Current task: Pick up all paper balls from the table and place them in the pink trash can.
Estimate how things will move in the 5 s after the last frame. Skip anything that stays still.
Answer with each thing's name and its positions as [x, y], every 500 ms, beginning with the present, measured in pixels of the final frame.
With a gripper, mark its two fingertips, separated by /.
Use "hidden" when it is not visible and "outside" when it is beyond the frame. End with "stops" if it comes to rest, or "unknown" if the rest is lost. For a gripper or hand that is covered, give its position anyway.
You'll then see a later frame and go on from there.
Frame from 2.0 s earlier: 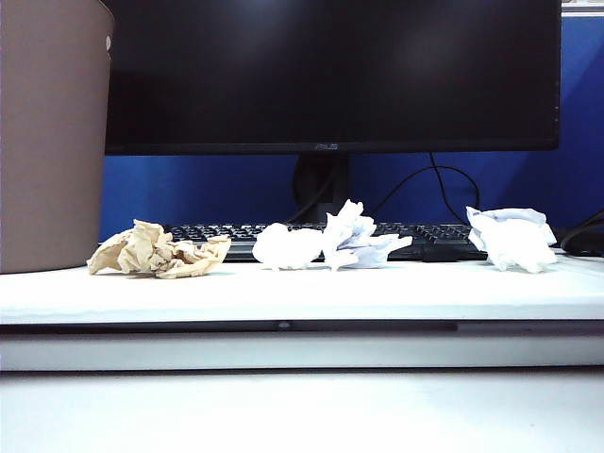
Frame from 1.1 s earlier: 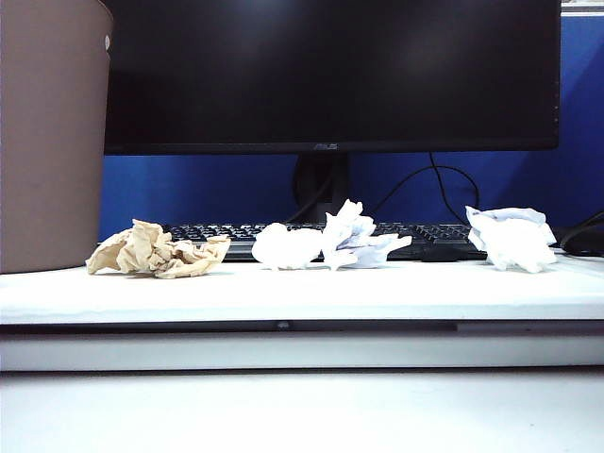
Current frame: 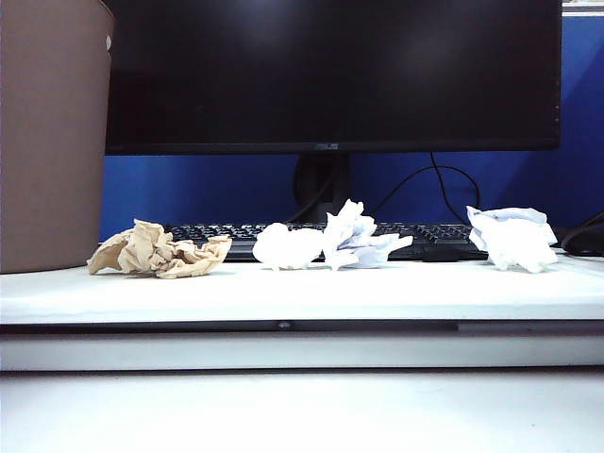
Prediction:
brown crumpled paper ball: [157, 250] [157, 250] [157, 250] [157, 250] [156, 250] [146, 250] [156, 232] [163, 134] [143, 2] hidden hidden
robot's left gripper: outside [134, 51]/[134, 51] [192, 140]/[195, 141] [194, 192]/[210, 207] [175, 236]/[193, 259] [163, 261]/[185, 287] [177, 268]/[179, 269] [196, 141]/[198, 142] outside outside outside

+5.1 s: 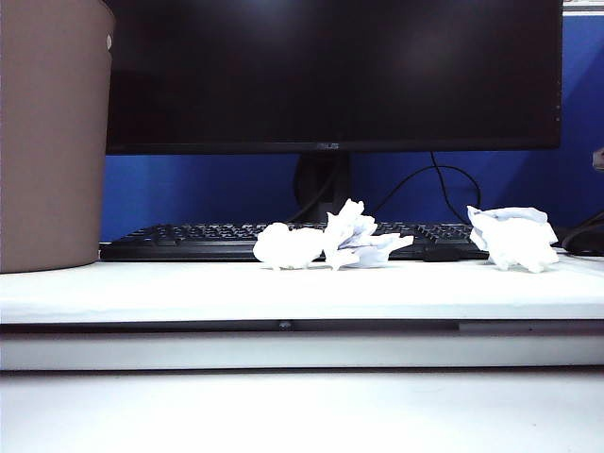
small white paper ball: [287, 246] [287, 246] [287, 246] [287, 246] [287, 246] [286, 247] [276, 210] [262, 162] hidden hidden hidden
robot's left gripper: outside [269, 74]/[306, 62] [251, 182]/[287, 194] [271, 204]/[313, 203] [276, 250]/[319, 251] [293, 266]/[310, 267] [294, 260]/[295, 260] [227, 93]/[228, 93] outside outside/[42, 3] outside

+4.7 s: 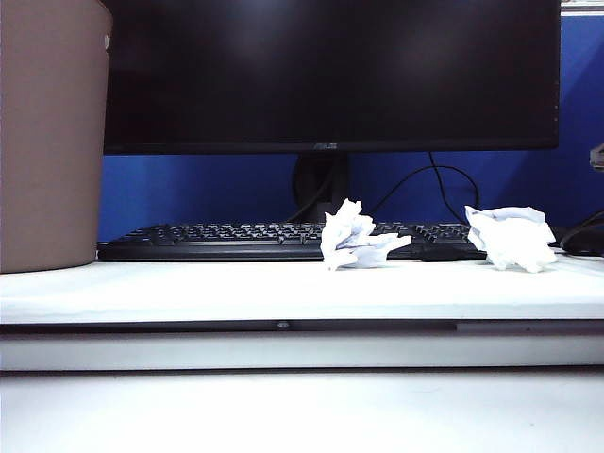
bluish-white crumpled paper ball: [361, 239] [361, 239] [361, 239] [361, 239] [358, 240] [331, 240] [239, 50] hidden hidden hidden hidden
robot's left gripper: outside/[51, 12] [219, 10]/outside [302, 171]/[341, 162] [329, 213]/[369, 206] [338, 241]/[381, 237] [350, 251]/[352, 251] [233, 47]/[234, 47] outside outside [334, 103]/[375, 95] [422, 180]/[476, 171]

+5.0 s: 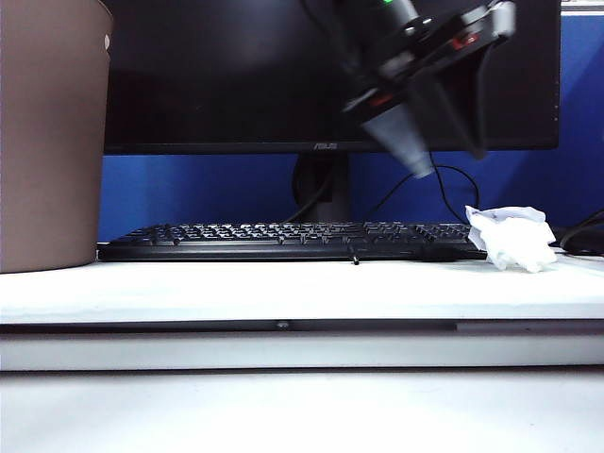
small white paper ball: [518, 245] [518, 245] [518, 245] [525, 249] [450, 148] hidden hidden hidden hidden hidden hidden
robot's left gripper: [430, 178]/[483, 168] [481, 201]/[527, 196] [506, 241]/[554, 244] [534, 240]/[536, 240] [437, 127]/[438, 127] outside outside outside [438, 165]/[483, 160] [482, 172]/[533, 170] [494, 214]/[546, 214]

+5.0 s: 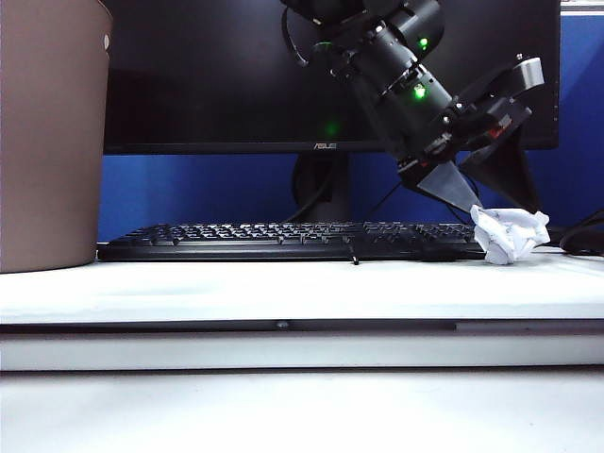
bluish-white crumpled paper ball: [510, 234] [515, 231] [401, 105] hidden hidden hidden hidden hidden hidden hidden hidden
robot's left gripper: [494, 214]/[546, 213] [517, 228]/[519, 228] [435, 114]/[436, 114] outside outside outside outside outside outside outside outside

